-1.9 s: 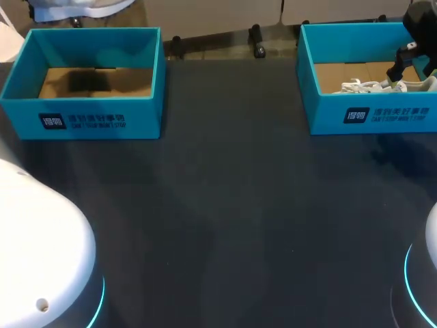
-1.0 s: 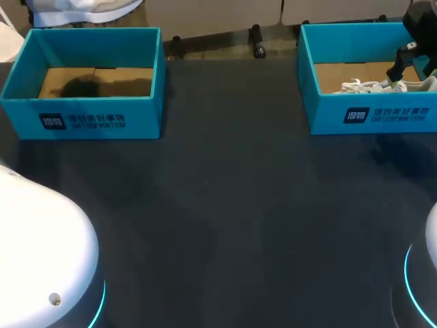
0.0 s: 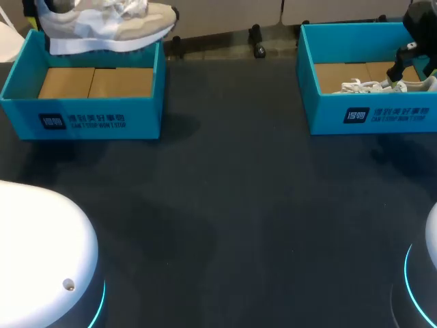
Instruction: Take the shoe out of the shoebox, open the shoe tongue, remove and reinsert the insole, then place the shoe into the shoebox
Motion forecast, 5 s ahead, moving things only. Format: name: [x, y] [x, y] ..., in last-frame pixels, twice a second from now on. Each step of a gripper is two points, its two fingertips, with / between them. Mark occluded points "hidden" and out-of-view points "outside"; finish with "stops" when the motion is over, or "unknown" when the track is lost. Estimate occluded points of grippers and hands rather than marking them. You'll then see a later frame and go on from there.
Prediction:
white and beige sneaker: [106, 20] [122, 38] [139, 57] [157, 76] [179, 102] [205, 132] [225, 160] [236, 181] [234, 199] [234, 207] [234, 208]
robot's left gripper: [47, 30]/[40, 29] [62, 43]/[54, 42] [76, 61]/[68, 60] [88, 83]/[80, 83] [115, 109]/[106, 108] [141, 140]/[133, 139] [160, 163]/[152, 163] [172, 185]/[165, 184] [172, 202]/[165, 202] [174, 211]/[164, 211] [191, 200]/[154, 202]

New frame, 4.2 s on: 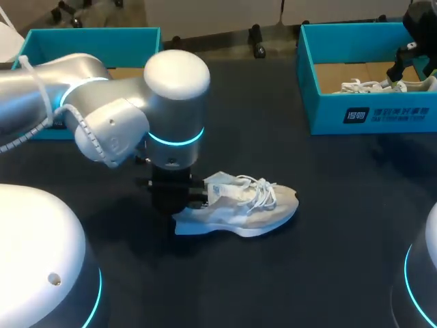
robot's left gripper: [171, 208]/[164, 208] [182, 211]/[162, 210] [191, 189]/[153, 195] [173, 175]/[137, 193] [140, 179]/[109, 204] [125, 187]/[96, 216] [123, 187]/[96, 218] [122, 180]/[103, 213] [130, 179]/[120, 211] [129, 182]/[124, 212] [131, 183]/[127, 213]

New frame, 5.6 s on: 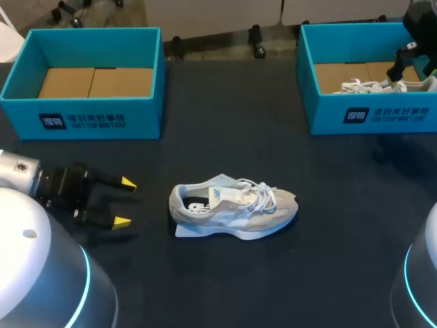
robot's left gripper: [135, 191]/[130, 221] [144, 194]/[140, 224] [162, 194]/[162, 225] [176, 198]/[178, 229] [186, 198]/[188, 228] [191, 200]/[193, 230] [193, 201]/[194, 228] stops
robot's right gripper: [392, 86]/[423, 76] [392, 86]/[424, 76] [392, 86]/[423, 76] [392, 86]/[423, 76] [392, 86]/[423, 76] [392, 86]/[423, 76] [392, 86]/[424, 76] [392, 86]/[424, 76] [392, 86]/[424, 76] [384, 82]/[415, 72] [342, 76]/[377, 69]

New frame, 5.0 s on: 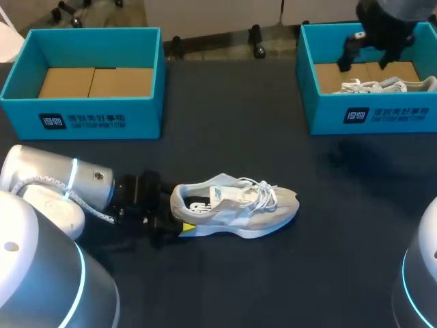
robot's right gripper: [342, 76]/[377, 69] [303, 92]/[340, 87] [266, 110]/[305, 107] [229, 130]/[269, 129] [198, 159]/[238, 158] [191, 168]/[231, 168] [191, 168]/[231, 168] [197, 177]/[236, 177] [200, 192]/[239, 189] [201, 198]/[239, 193] [203, 207]/[239, 201]

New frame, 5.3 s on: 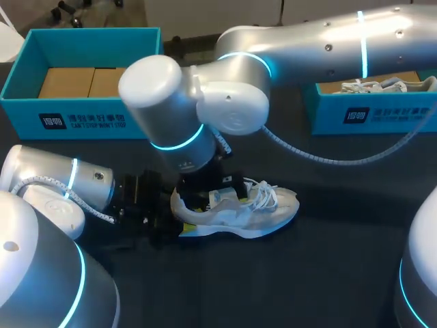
robot's right gripper: [206, 211]/[240, 204] [216, 212]/[250, 201] [222, 204]/[256, 193] [236, 193]/[258, 187] [258, 189]/[259, 189] [274, 197]/[275, 197] [283, 208]/[284, 208] [277, 208]/[296, 208] [260, 191]/[297, 188] [248, 174]/[286, 169] [236, 157]/[259, 153]

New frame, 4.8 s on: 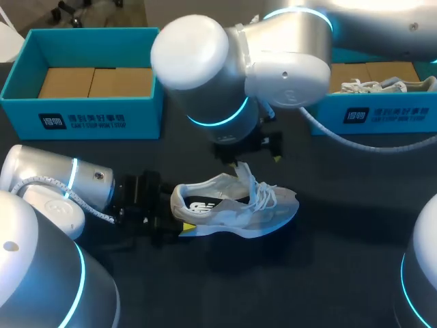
robot's right gripper: [238, 163]/[272, 157] [225, 154]/[230, 152] [210, 165]/[210, 165] [204, 169]/[204, 169] [204, 169]/[204, 169] [206, 176]/[206, 176] [213, 188]/[213, 188] [210, 187]/[210, 187] [216, 197]/[216, 197] [223, 203]/[223, 203] [222, 199]/[222, 199]

